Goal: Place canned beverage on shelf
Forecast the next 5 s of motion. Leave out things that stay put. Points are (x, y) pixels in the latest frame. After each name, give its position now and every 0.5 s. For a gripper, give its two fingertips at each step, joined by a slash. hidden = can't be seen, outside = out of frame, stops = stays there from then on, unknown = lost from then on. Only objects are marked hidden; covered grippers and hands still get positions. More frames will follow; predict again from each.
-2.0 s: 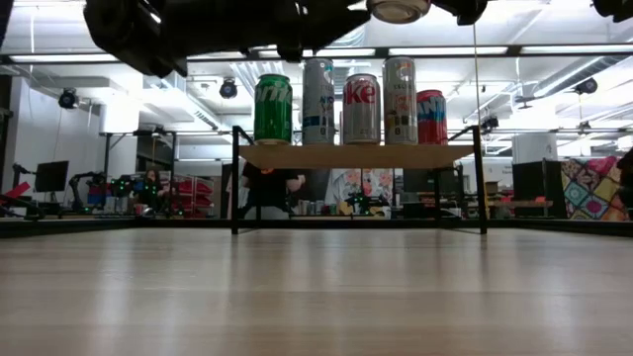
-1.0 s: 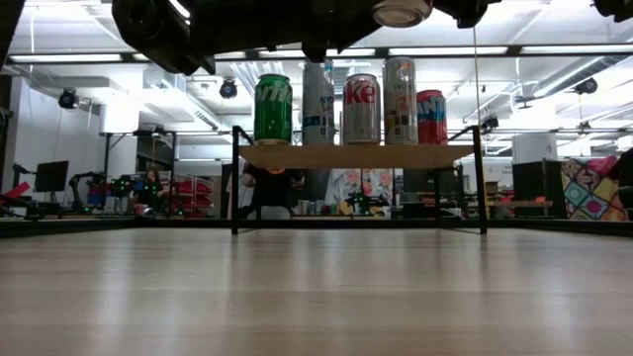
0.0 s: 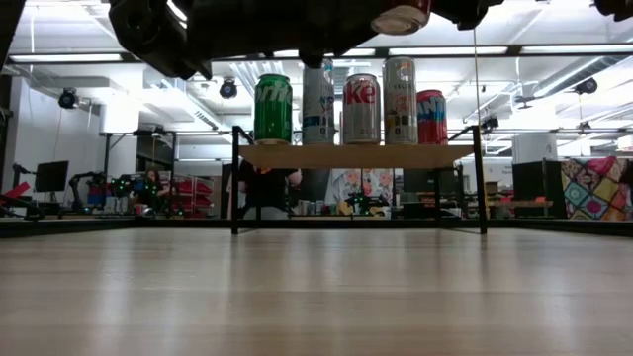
red Fanta can: (407, 0) (398, 10) (397, 7) (396, 3) (407, 8) (442, 17) (451, 40) (447, 64) (445, 83) (443, 98) (444, 104)
robot's left gripper: (397, 11)/outside (384, 38)/(402, 23) (385, 32)/(403, 15) (385, 30)/(403, 10) (380, 28)/(405, 2) outside outside outside outside stops
robot's right gripper: outside outside outside outside outside outside (440, 9)/(437, 25) (434, 35)/(432, 48) (433, 62)/(436, 70) (430, 75)/(434, 81) (431, 86)/(438, 90)

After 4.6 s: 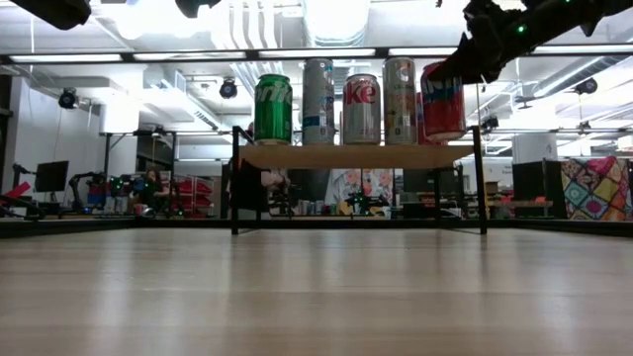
robot's right gripper: (429, 77)/(435, 82) (431, 86)/(438, 89) (429, 93)/(439, 94) (428, 89)/(440, 92) (427, 62)/(440, 67) (417, 11)/(424, 25) (413, 24)/(415, 37) (456, 62)/(457, 62) (466, 71)/(466, 71) (463, 73)/(463, 73) (458, 78)/(458, 78)

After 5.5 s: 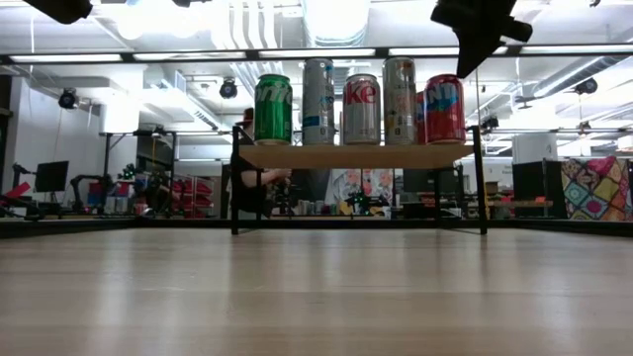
robot's right gripper: (459, 76)/(459, 76) (439, 54)/(440, 54) (429, 67)/(429, 67) (429, 69)/(429, 69) (436, 72)/(436, 72) stops

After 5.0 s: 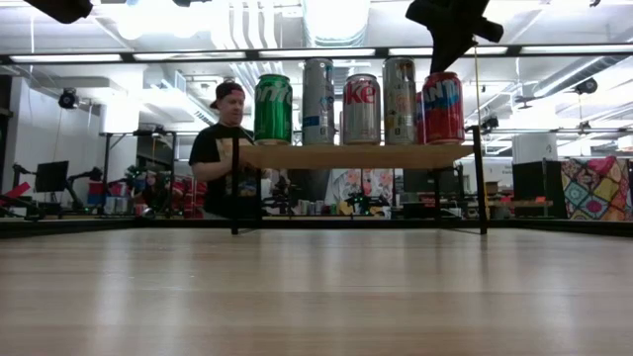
robot's right gripper: (435, 77)/(435, 77) (435, 76)/(435, 76) (432, 65)/(432, 65) (427, 55)/(427, 55) (475, 65)/(475, 65) (468, 66)/(468, 66) (465, 66)/(465, 66) (458, 67)/(458, 67) (457, 64)/(457, 64) (458, 63)/(458, 63) (458, 70)/(458, 70)

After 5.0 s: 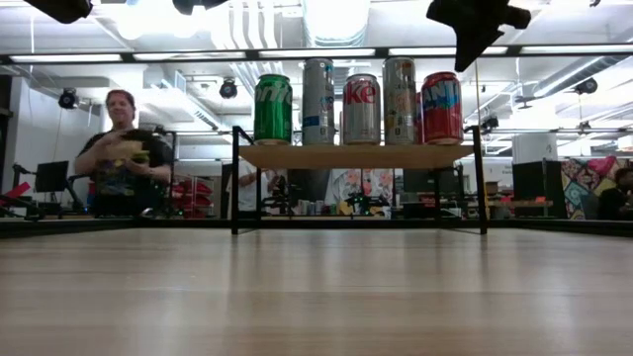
robot's left gripper: outside outside outside outside outside outside (269, 8)/outside (257, 47)/(276, 37) (284, 64)/(299, 55) (311, 18)/(327, 18) (322, 12)/(339, 16)
robot's right gripper: (458, 70)/(458, 70) (458, 69)/(458, 69) (453, 76)/(453, 76) (460, 71)/(460, 71) (454, 77)/(454, 77) (447, 65)/(447, 65) (434, 46)/(434, 46) (407, 77)/(407, 77) (410, 85)/(410, 85) (410, 89)/(410, 89) (404, 84)/(404, 85)

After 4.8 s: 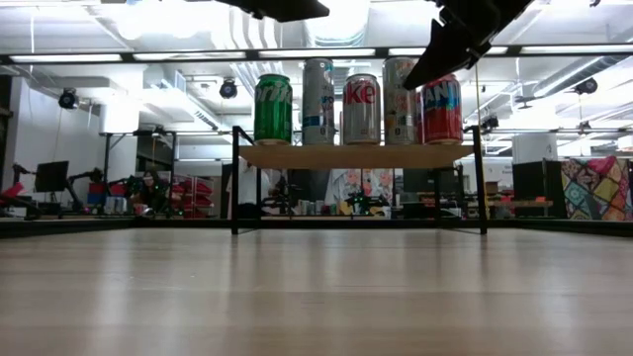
robot's left gripper: (316, 8)/(331, 13) (334, 27)/(338, 29) (332, 39)/(332, 39) (323, 54)/(323, 54) (323, 53)/(323, 53) (326, 51)/(326, 51) (324, 50)/(324, 50) (327, 38)/(327, 38) (326, 46)/(326, 46) (324, 55)/(324, 55) (326, 40)/(326, 40)

